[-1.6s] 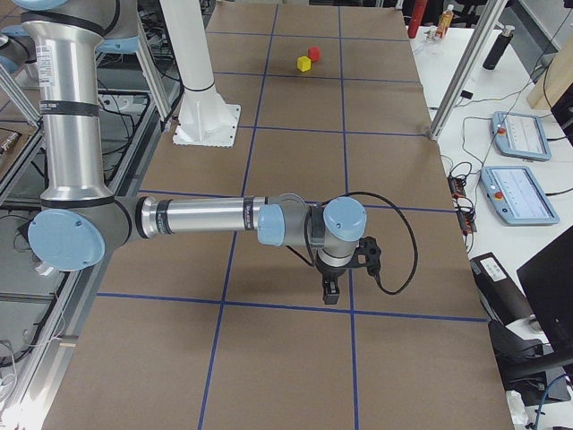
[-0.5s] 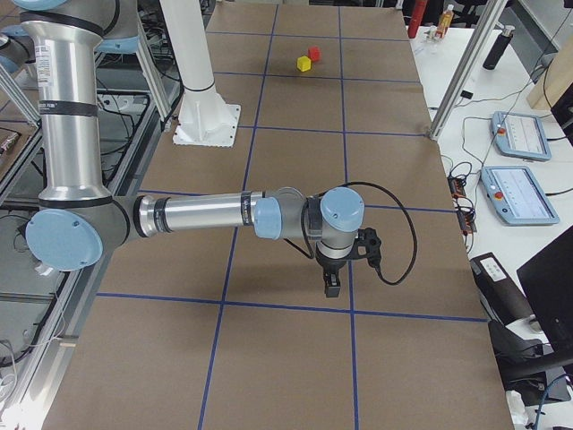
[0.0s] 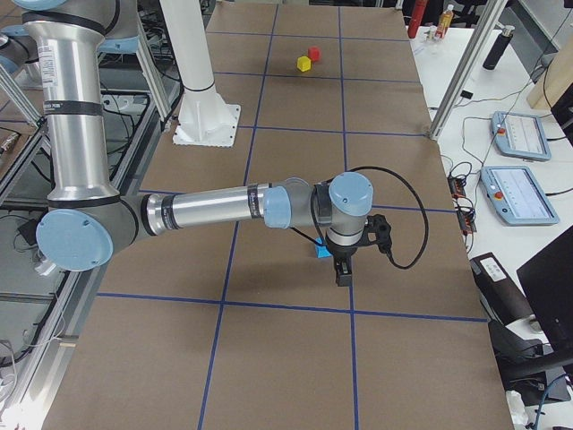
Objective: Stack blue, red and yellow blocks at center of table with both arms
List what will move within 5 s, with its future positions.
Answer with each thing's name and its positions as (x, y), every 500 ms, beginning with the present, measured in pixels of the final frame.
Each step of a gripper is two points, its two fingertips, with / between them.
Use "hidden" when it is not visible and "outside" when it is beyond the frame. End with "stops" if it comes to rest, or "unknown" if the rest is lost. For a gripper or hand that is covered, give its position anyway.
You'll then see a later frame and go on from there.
blue block: (324, 247) (324, 247) (324, 247) (324, 247) (324, 247) (324, 247) (330, 237) (335, 208) (332, 146) (328, 135) (323, 127)
robot's right gripper: (337, 245)/(343, 275) (335, 216)/(342, 241) (332, 218)/(339, 240) (326, 225)/(333, 247) (323, 229)/(330, 251) (321, 235)/(328, 257) (323, 240)/(327, 252) (341, 195)/(345, 208) (332, 143)/(335, 152) (323, 123)/(323, 131) (321, 118)/(321, 126)

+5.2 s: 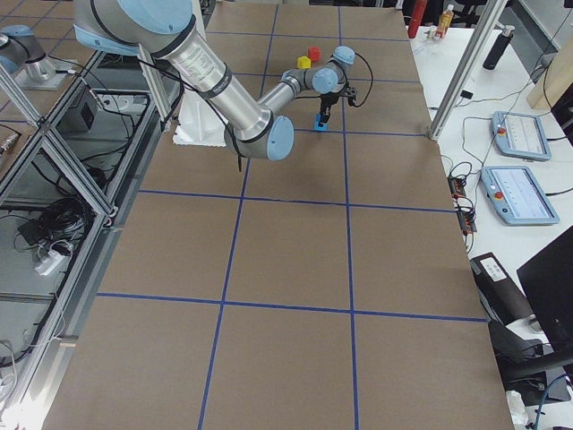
robot's left gripper: outside outside outside (321, 3)/(324, 12) (311, 30)/(316, 39) (310, 40)/(314, 50) (312, 43)/(316, 52) (313, 44)/(317, 54) (314, 46)/(318, 56) (314, 48)/(316, 54) (318, 42)/(320, 48)
robot's right gripper: (320, 118)/(320, 126) (319, 118)/(319, 130) (328, 107)/(327, 122) (344, 117)/(344, 134) (351, 136)/(354, 154) stops

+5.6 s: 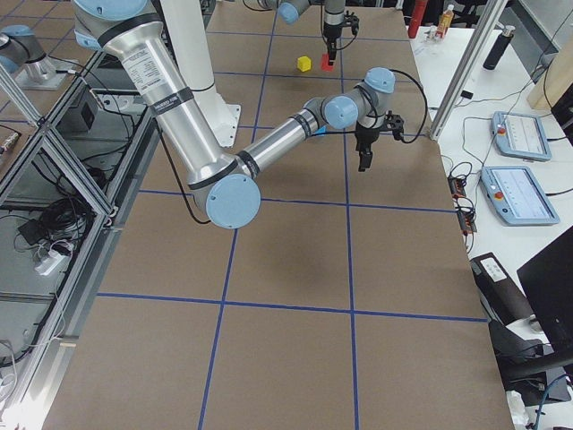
red block: (328, 62) (327, 89) (325, 108) (321, 115) stops
robot's left gripper: (329, 64)/(330, 72) (331, 93)/(332, 101) (329, 103)/(328, 111) (324, 112)/(322, 120) (325, 112)/(324, 120) (328, 110)/(327, 118) (328, 111)/(327, 119) (327, 107)/(325, 120) (337, 78)/(335, 91) (317, 41)/(315, 53) (307, 38)/(312, 49)
robot's right gripper: (360, 159)/(364, 178) (363, 207)/(369, 230) (355, 235)/(360, 262) (352, 240)/(356, 269) (353, 240)/(356, 269) (353, 240)/(356, 269) (353, 240)/(356, 269) (353, 241)/(356, 270) (353, 240)/(357, 269) stops

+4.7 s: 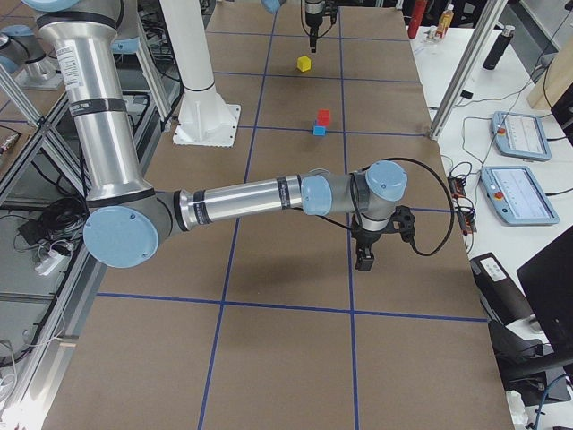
yellow block: (304, 64) (304, 64) (304, 64) (304, 64) (304, 64) (304, 63) (304, 63) (307, 68) (312, 76) (318, 85) (320, 93)
robot's left gripper: (310, 36)/(310, 48) (307, 40)/(313, 51) (307, 47)/(315, 57) (303, 52)/(310, 62) (302, 54)/(309, 64) (302, 56)/(309, 66) (302, 60)/(306, 67) (301, 56)/(304, 62) (311, 63)/(312, 70) (319, 81)/(319, 88) (323, 95)/(323, 103)

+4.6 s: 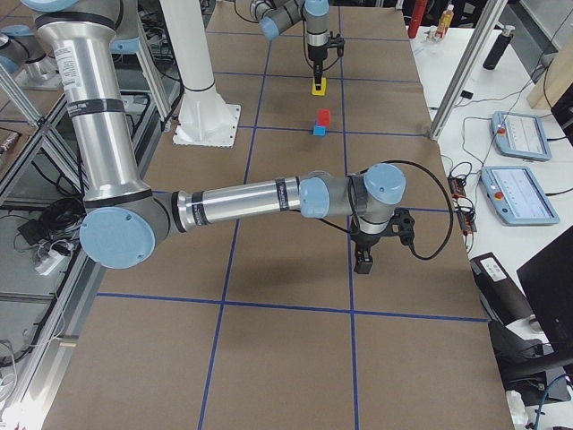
yellow block: (319, 86) (320, 94) (322, 102) (322, 106) stops
robot's left gripper: (320, 83)/(319, 90) (324, 96)/(323, 104) (325, 101)/(324, 109) (323, 103)/(323, 110) (323, 104)/(323, 112) (324, 104)/(324, 111) (324, 104)/(324, 111) (324, 99)/(324, 112) (333, 80)/(333, 92) (331, 31)/(329, 42) outside/(327, 3)
robot's right gripper: (354, 240)/(358, 270) (354, 240)/(358, 270) (354, 240)/(357, 269) (354, 240)/(357, 270) (354, 240)/(358, 269) (354, 240)/(358, 269) (354, 240)/(358, 269) (354, 240)/(358, 269) (354, 243)/(358, 273) (346, 256)/(349, 288) (334, 269)/(336, 301)

